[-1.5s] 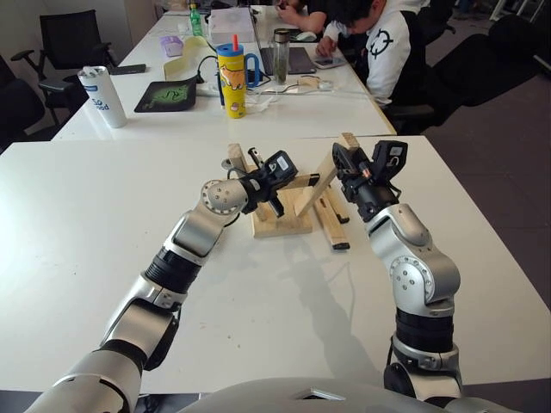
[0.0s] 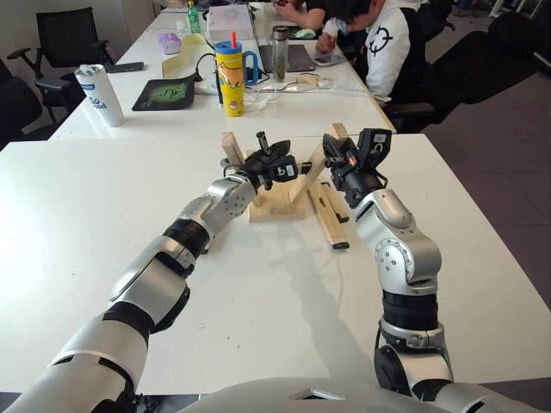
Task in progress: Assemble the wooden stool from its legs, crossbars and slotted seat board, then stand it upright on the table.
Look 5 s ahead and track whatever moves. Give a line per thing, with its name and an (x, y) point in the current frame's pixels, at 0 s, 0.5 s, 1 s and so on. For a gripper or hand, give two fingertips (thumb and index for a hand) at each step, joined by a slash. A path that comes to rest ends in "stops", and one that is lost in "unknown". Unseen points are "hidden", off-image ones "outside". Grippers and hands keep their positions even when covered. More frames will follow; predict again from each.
partly assembled wooden stool: (280, 176) (270, 169) (260, 163) (263, 159) (271, 158) (291, 161) (311, 161) (295, 160) (290, 159) (287, 159) (284, 158)
slotted wooden leg: (217, 217) (215, 215) (213, 213) (213, 213) (216, 213) (221, 211) (224, 206) stops
slotted wooden leg: (327, 213) (328, 210) (329, 208) (330, 208) (330, 208) (334, 208) (341, 208) stops
black-tipped wooden crossbar: (335, 202) (337, 200) (339, 199) (340, 199) (340, 199) (348, 201) (362, 205) stops
left gripper: (275, 146)/(285, 160) (273, 134)/(283, 141) (271, 121)/(281, 122) (271, 88)/(277, 89) (256, 88)/(263, 89) (249, 118)/(255, 119) (249, 129)/(256, 129) (257, 139)/(268, 148) (269, 115)/(279, 129) (269, 116)/(277, 131) (264, 124)/(272, 141)
right gripper: (325, 135)/(337, 139) (318, 133)/(330, 136) (311, 130)/(323, 133) (310, 117)/(321, 120) (320, 112)/(331, 114) (343, 120)/(354, 121) (362, 123)/(373, 124) (341, 120)/(352, 121) (334, 119)/(345, 120) (331, 118)/(342, 119) (328, 118)/(339, 118)
bystander's hand: (331, 51)/(323, 52) (332, 46)/(325, 48) (333, 40)/(326, 43) (336, 38)/(329, 41) (337, 39)/(330, 42) (338, 39)/(331, 42) (338, 38)/(332, 41) (333, 39)/(326, 42) stops

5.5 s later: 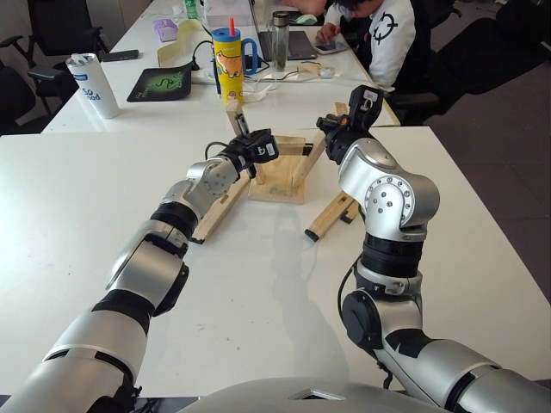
left gripper: (260, 133)/(266, 151) (267, 95)/(273, 110) (269, 89)/(275, 104) (200, 0)/(210, 0) (184, 29)/(192, 28) (171, 56)/(178, 55) (172, 75)/(178, 74) (172, 95)/(178, 94) (200, 109)/(208, 109) (247, 120)/(257, 121) (247, 152)/(257, 154)
right gripper: (325, 117)/(336, 118) (326, 118)/(337, 119) (323, 116)/(334, 117) (319, 111)/(331, 112) (295, 101)/(309, 101) (283, 87)/(298, 86) (322, 51)/(338, 50) (361, 14)/(378, 14) (356, 54)/(371, 53) (320, 145)/(333, 142) (318, 160)/(330, 156)

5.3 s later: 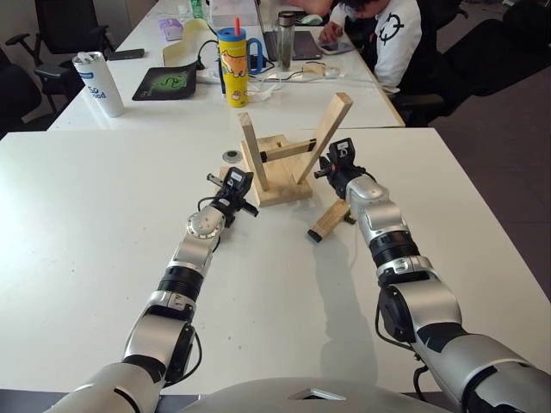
partly assembled wooden stool: (282, 158) (282, 158) (282, 159) (282, 159) (282, 159) (282, 159) (281, 157) (282, 156) (279, 157) (272, 157) (264, 157)
left gripper: (239, 174)/(250, 177) (201, 169)/(209, 170) (204, 161)/(213, 163) (208, 160)/(216, 162) (207, 157)/(215, 159) (191, 108)/(208, 107) (210, 94)/(232, 94) (231, 111)/(249, 110) (226, 113)/(242, 113) (217, 112)/(233, 113) (208, 112)/(225, 113)
right gripper: (321, 157)/(334, 153) (380, 65)/(396, 63) (321, 63)/(337, 61) outside (309, 62)/(325, 59) (317, 58)/(333, 58) (331, 56)/(344, 58) (339, 49)/(353, 51) (337, 50)/(350, 51) (326, 66)/(339, 67) (315, 82)/(328, 83)

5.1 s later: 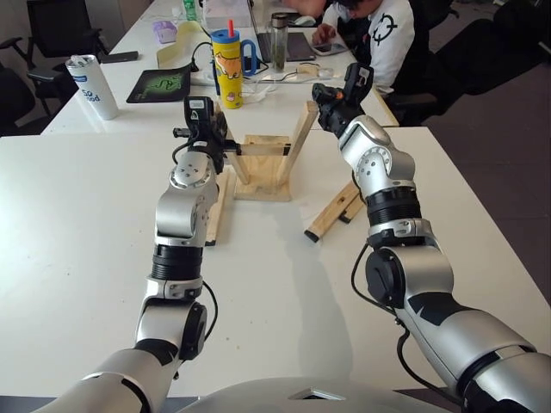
partly assembled wooden stool: (263, 157) (265, 156) (268, 156) (264, 157) (258, 160) (243, 171) (240, 174) (242, 175) (243, 184) (242, 190) (240, 193)
slotted wooden leg: (219, 205) (219, 205) (219, 205) (218, 205) (217, 206) (198, 202) (192, 201) stops
left gripper: (207, 112)/(223, 113) (212, 111)/(228, 112) (218, 110)/(232, 110) (210, 126)/(228, 127) (200, 148)/(222, 149) (177, 162)/(201, 163) (183, 174)/(206, 177) (189, 183)/(212, 189) (183, 191)/(206, 197) (177, 197)/(202, 201) (173, 201)/(200, 203)
right gripper: (313, 85)/(325, 86) (309, 76)/(322, 76) (306, 67)/(319, 66) (300, 88)/(312, 85) (295, 117)/(304, 110) (234, 166)/(236, 155) (271, 185)/(274, 174) (298, 197)/(300, 185) (282, 217)/(283, 206) (278, 219)/(280, 209) (304, 205)/(309, 194)

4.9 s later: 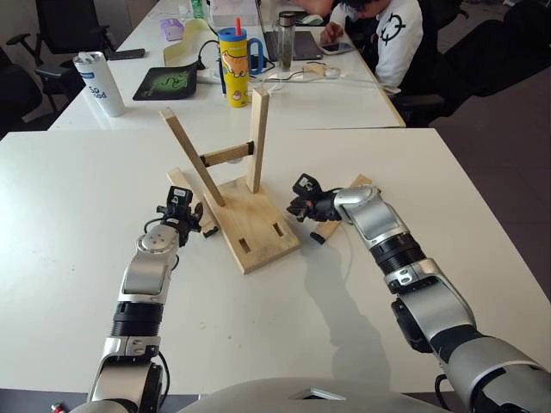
black-tipped wooden crossbar: (362, 205) (362, 205) (362, 205) (366, 201) (394, 185) (392, 158) (280, 116) (246, 163) (246, 167) (230, 176) (192, 187)
left gripper: (175, 200)/(201, 203) (167, 205)/(195, 205) (168, 204)/(197, 204) (170, 203)/(199, 203) (172, 202)/(201, 202) (184, 195)/(209, 195) (223, 168)/(231, 162) (220, 149)/(227, 140) (212, 147)/(215, 138) (195, 158)/(198, 148) (161, 173)/(162, 165)
right gripper: (287, 209)/(293, 200) (353, 197)/(358, 185) (343, 218)/(353, 213) (346, 213)/(356, 213) (381, 201)/(391, 201) (389, 181)/(399, 178) (301, 150)/(313, 136) (277, 190)/(285, 173) (275, 192)/(285, 177) (285, 172)/(297, 157) (305, 145)/(321, 132)

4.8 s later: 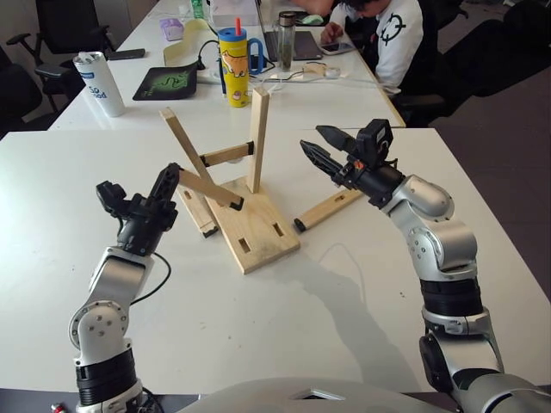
slotted wooden leg: (192, 201) (192, 201) (181, 206) (176, 207) (176, 207) (177, 207) (178, 207) (180, 207) (180, 206) (181, 203) (178, 197)
black-tipped wooden crossbar: (206, 188) (171, 185) (167, 195) (164, 194) (161, 186) (159, 179) (161, 181) (163, 182) (165, 182) (170, 180) (166, 172)
left gripper: (173, 172)/(175, 163) (142, 176)/(143, 168) (141, 182)/(142, 174) (140, 178)/(141, 171) (138, 169)/(139, 161) (137, 161)/(138, 153) (139, 162)/(141, 154) (141, 162)/(143, 155) (145, 162)/(148, 155) (157, 159)/(162, 152) (152, 151)/(157, 144)
right gripper: (300, 141)/(316, 127) (312, 151)/(328, 140) stops

